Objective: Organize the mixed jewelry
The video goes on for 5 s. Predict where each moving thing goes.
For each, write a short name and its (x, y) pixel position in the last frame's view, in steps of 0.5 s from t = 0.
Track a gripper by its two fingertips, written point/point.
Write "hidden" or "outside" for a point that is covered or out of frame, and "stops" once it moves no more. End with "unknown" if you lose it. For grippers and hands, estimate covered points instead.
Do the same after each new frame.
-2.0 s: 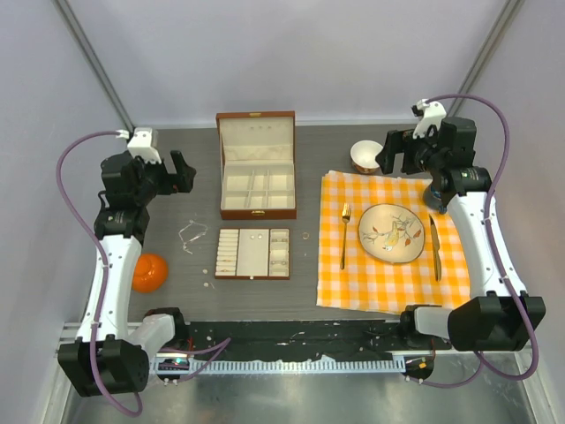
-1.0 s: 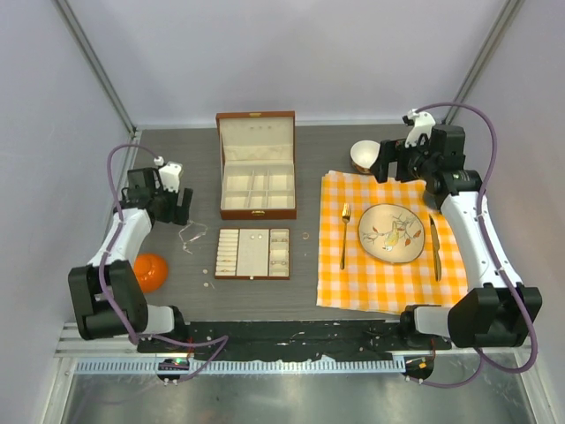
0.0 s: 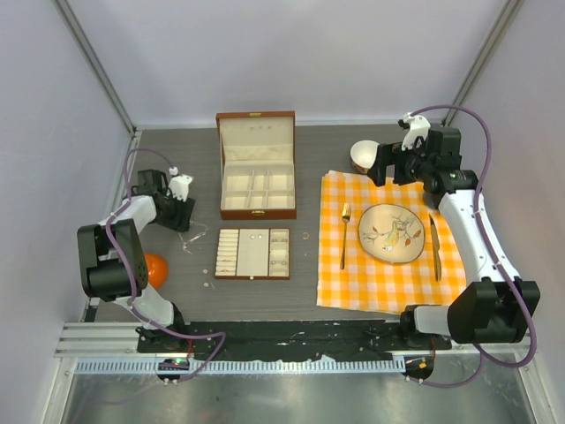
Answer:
silver chain necklace: (192, 235) (192, 235) (192, 235) (192, 235) (194, 232) (195, 229) (198, 222) (202, 211) (211, 204) (220, 204) (225, 205)
robot's left gripper: (174, 223)/(188, 228) (177, 224)/(188, 228) (182, 225)/(187, 227) (184, 222)/(185, 223) (188, 222)/(188, 222) (191, 218)/(192, 218) (192, 214)/(192, 214) (194, 197)/(194, 197) (207, 187)/(207, 188) (217, 187)/(217, 187) (220, 186)/(220, 186)
robot's right gripper: (370, 173)/(398, 167) (370, 174)/(397, 168) (370, 174)/(397, 168) (370, 175)/(397, 169) (366, 176)/(392, 169) (356, 179)/(382, 170) (340, 181)/(363, 168) (318, 174)/(339, 155) (278, 178)/(293, 154) (247, 195)/(254, 174) (236, 202)/(240, 183)

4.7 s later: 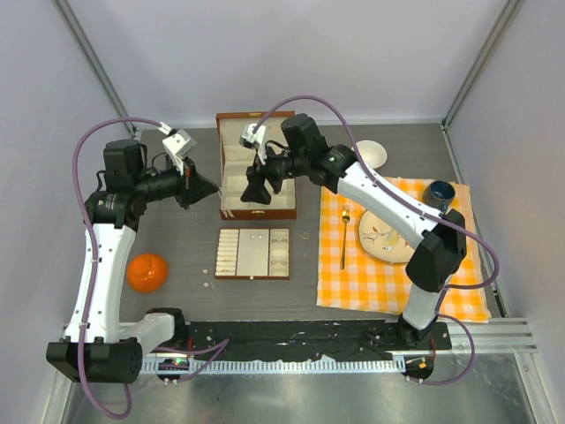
robot's right gripper: (242, 199)/(247, 180) (230, 204)/(233, 187) (227, 203)/(231, 188) (227, 200)/(231, 187) (226, 200)/(230, 188) (224, 204)/(227, 192) stops

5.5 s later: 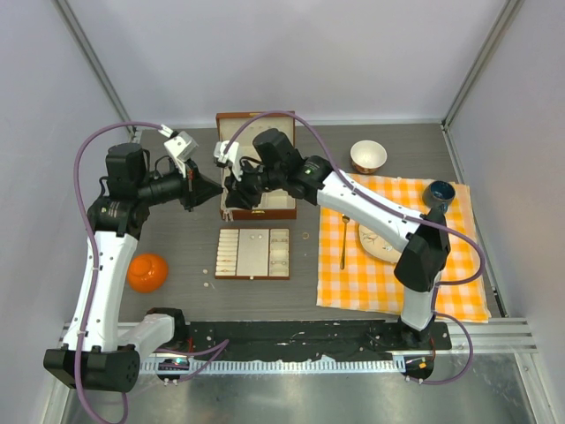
silver chain necklace: (226, 208) (228, 208) (228, 207) (228, 208) (228, 208) (228, 208) (229, 208) (233, 203) (237, 197) (246, 187) (253, 178)
robot's left gripper: (223, 188)/(223, 188) (223, 187)/(223, 187) (223, 187)/(223, 188) (223, 187)/(223, 188) (223, 187)/(223, 188) (223, 188)/(223, 189) (223, 191)/(223, 191) (222, 188)/(222, 188) (226, 182)/(226, 182) (236, 175)/(236, 175) (248, 165)/(248, 165)
robot's right gripper: (226, 204)/(227, 198) (227, 203)/(228, 197) (226, 204)/(228, 199) (227, 206)/(228, 202) (228, 206)/(229, 203) (229, 204)/(230, 204) (234, 201)/(234, 201) (244, 190)/(244, 190) (255, 182)/(255, 182) (264, 166)/(265, 166) (267, 161)/(267, 160)

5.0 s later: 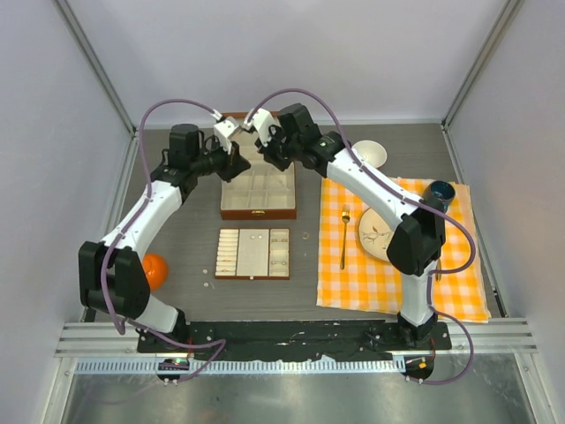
silver chain necklace: (254, 178) (259, 171) (262, 164) (268, 168) (275, 171) (271, 173) stops
robot's left gripper: (249, 164)/(251, 165) (255, 159)/(262, 167) (259, 158)/(267, 167) (262, 157)/(269, 166) (265, 158)/(269, 163) (265, 160)/(269, 164) (266, 160)/(269, 164) (268, 160)/(270, 163) (269, 160)/(271, 163) (269, 164)/(271, 166) (269, 166)/(271, 168)

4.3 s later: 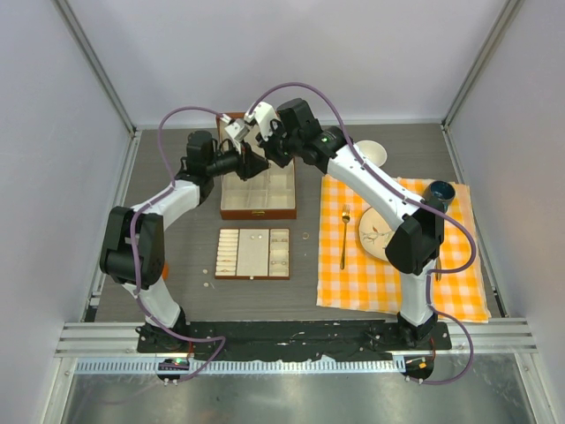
silver chain necklace: (269, 174) (270, 173) (271, 172) (271, 172) (270, 172) (268, 170) (266, 166) (262, 156) (259, 149) (256, 146) (254, 143)
robot's left gripper: (269, 162)/(271, 164) (269, 165)/(271, 167) (268, 167)/(270, 169) (269, 168)/(271, 170) (270, 170)/(271, 170) (269, 170)/(270, 170) (262, 160)/(262, 160) (257, 143)/(257, 143) (254, 134)/(254, 134) (250, 130)/(250, 130) (247, 125)/(247, 125)
robot's right gripper: (267, 156)/(268, 156) (268, 156)/(268, 155) (268, 155)/(268, 155) (268, 155)/(269, 155) (268, 155)/(269, 155) (271, 154)/(271, 154) (276, 151)/(276, 151) (276, 147)/(277, 146) (279, 133)/(279, 133) (277, 133)/(278, 132) (276, 129)/(276, 128)

